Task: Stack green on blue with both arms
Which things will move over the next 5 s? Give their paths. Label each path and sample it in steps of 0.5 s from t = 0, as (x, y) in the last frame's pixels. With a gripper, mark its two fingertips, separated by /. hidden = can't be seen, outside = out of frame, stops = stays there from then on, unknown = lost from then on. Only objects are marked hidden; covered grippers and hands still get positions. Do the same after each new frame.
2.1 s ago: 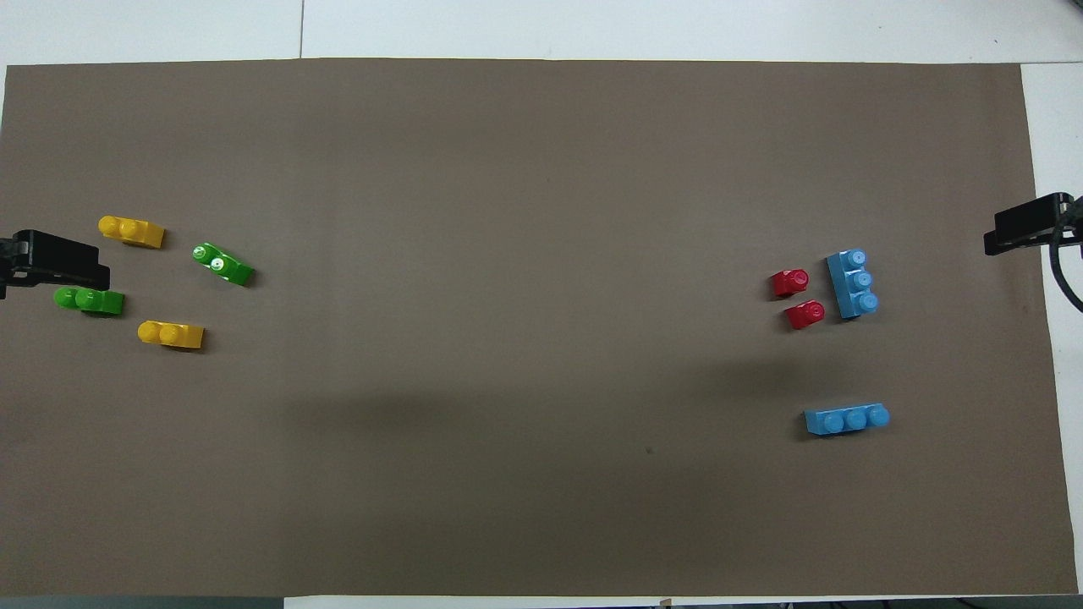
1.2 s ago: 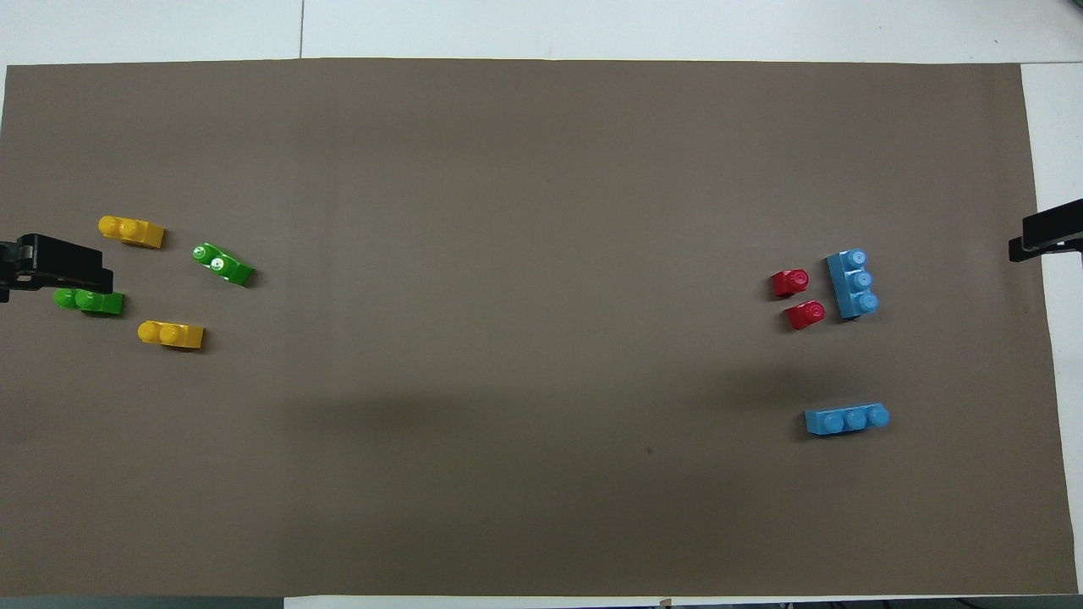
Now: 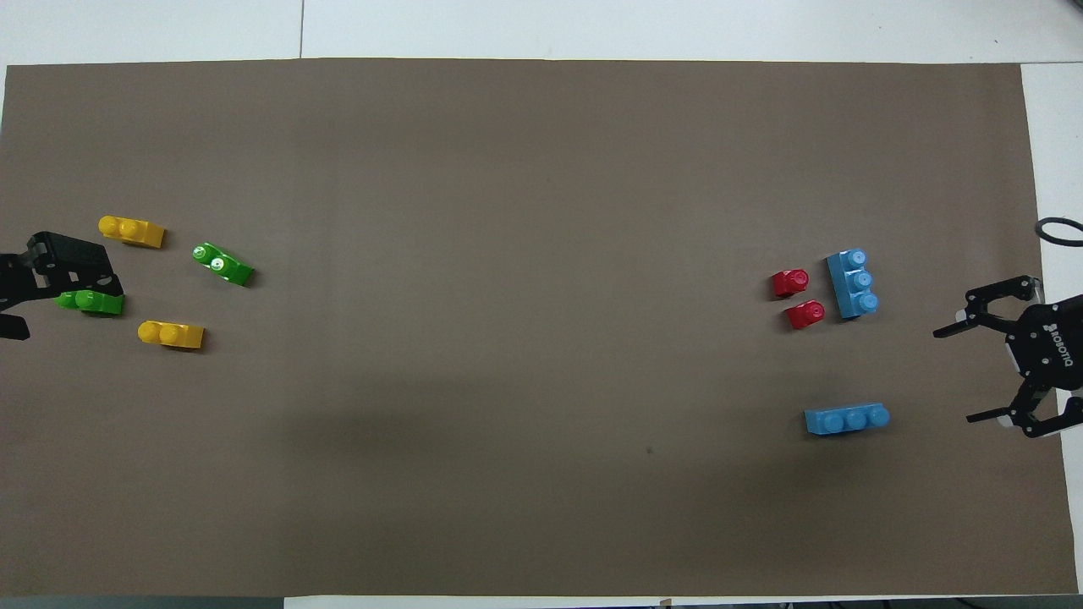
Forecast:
green brick: (223, 264) (223, 264) (223, 264) (223, 264) (223, 264) (223, 264) (223, 264) (223, 263) (225, 260) (221, 252) (240, 250)
long blue brick: (846, 420) (846, 420) (846, 420) (846, 420) (846, 420) (846, 420) (846, 420) (846, 420) (845, 416) (845, 405) (838, 353)
robot's left gripper: (108, 285)/(20, 325) (131, 253)/(72, 317) (169, 230)/(129, 295) (189, 221)/(159, 281) (196, 219)/(171, 277) (211, 219)/(188, 274) (219, 227)/(194, 280) (218, 230)/(199, 273) (217, 241)/(208, 261) (216, 231)/(206, 251) (226, 230)/(215, 252)
robot's right gripper: (974, 416)/(942, 338) (937, 430)/(909, 358) (912, 424)/(894, 357) (891, 439)/(870, 375) (885, 446)/(863, 383) (882, 446)/(863, 384) (870, 444)/(856, 382) (863, 441)/(851, 389) (862, 428)/(856, 394) (861, 414)/(856, 391) (861, 360)/(855, 336)

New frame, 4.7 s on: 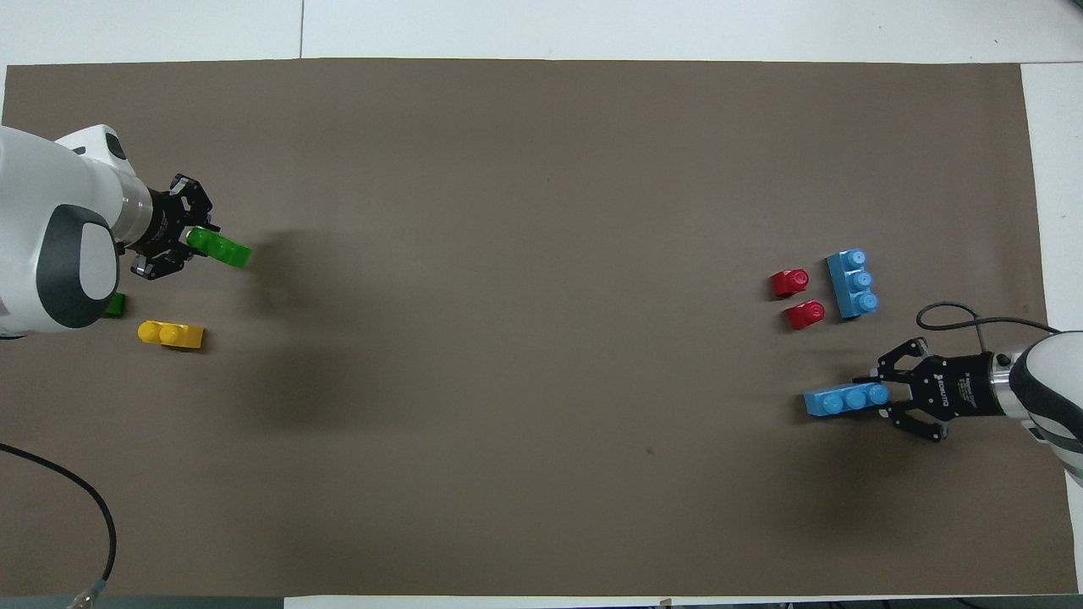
green brick: (217, 247) (256, 252) (297, 264) (361, 270) (445, 297) (489, 335) (507, 364) (520, 378) (516, 378) (519, 376) (524, 373)
long blue brick: (846, 399) (832, 323) (701, 326) (595, 350) (546, 368) (532, 378) stops
robot's left gripper: (210, 227)/(200, 248) (246, 232)/(236, 255) (283, 242)/(273, 267) (334, 250)/(330, 277) (431, 281)/(431, 309) (469, 321)/(469, 347) (484, 346)/(484, 370) (500, 362)/(501, 386) (492, 361)/(493, 384) (499, 360)/(499, 383) (502, 360)/(503, 383)
robot's right gripper: (862, 403)/(856, 381) (850, 330)/(843, 304) (728, 326)/(721, 300) (611, 361)/(607, 336) (566, 378)/(565, 355) (552, 387)/(551, 365) stops

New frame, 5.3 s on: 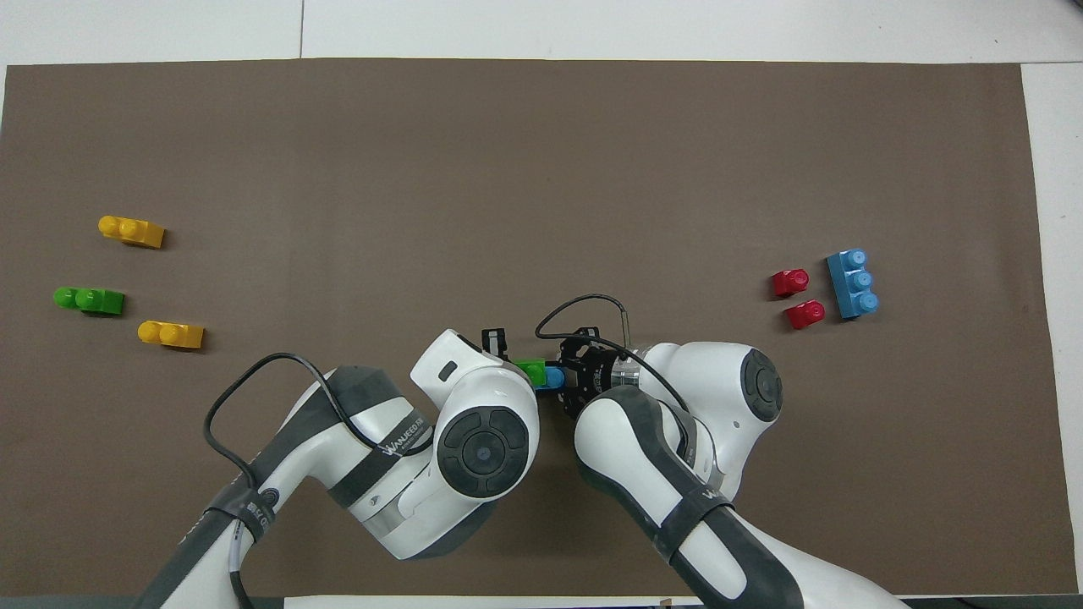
robot's left gripper: (497, 357)/(499, 380) (492, 354)/(494, 377) (496, 361)/(498, 384) (495, 364)/(496, 387) (493, 371)/(495, 394) (492, 354)/(496, 414) (492, 353)/(497, 414) (429, 345)/(435, 414) (346, 309)/(350, 381) (247, 286)/(220, 356) (201, 290)/(135, 339)
robot's right gripper: (552, 387)/(550, 365) (552, 387)/(551, 365) (552, 387)/(550, 365) (552, 387)/(550, 365) (551, 389)/(549, 367) (551, 389)/(549, 367) (554, 391)/(551, 365) (563, 407)/(558, 348) (622, 383)/(613, 323) (823, 345)/(775, 296) (994, 319)/(913, 307)

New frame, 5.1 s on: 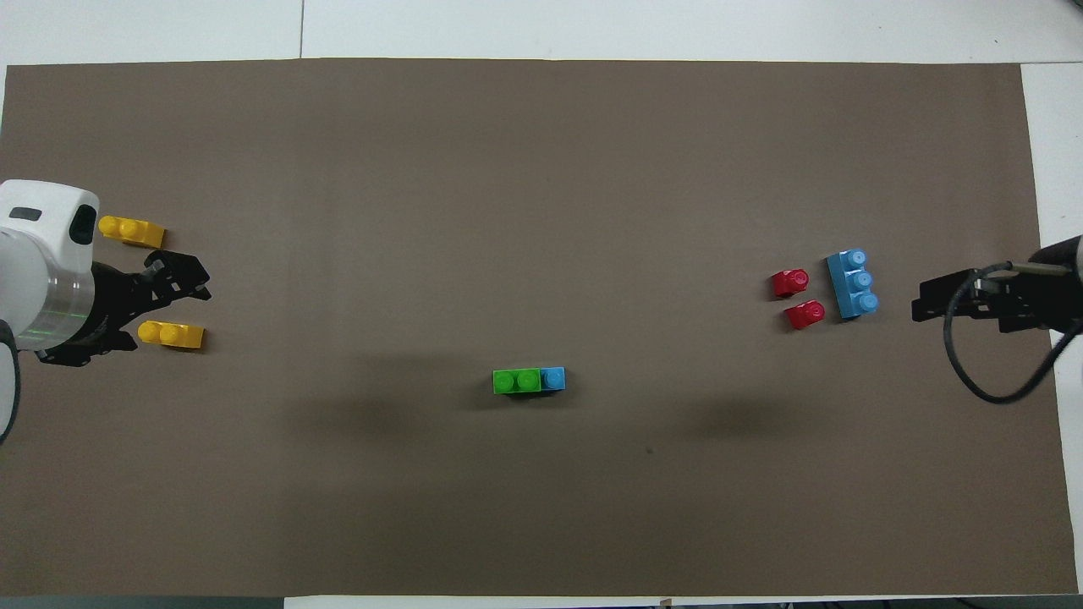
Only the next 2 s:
robot's left gripper: (197, 290)/(128, 336) (184, 280)/(99, 306) (156, 268)/(59, 287) (143, 282)/(46, 281) (146, 268)/(50, 274)
robot's right gripper: (1007, 324)/(924, 314) (1081, 332)/(983, 332) (1078, 310)/(980, 312) outside/(1056, 291) outside/(1033, 302)

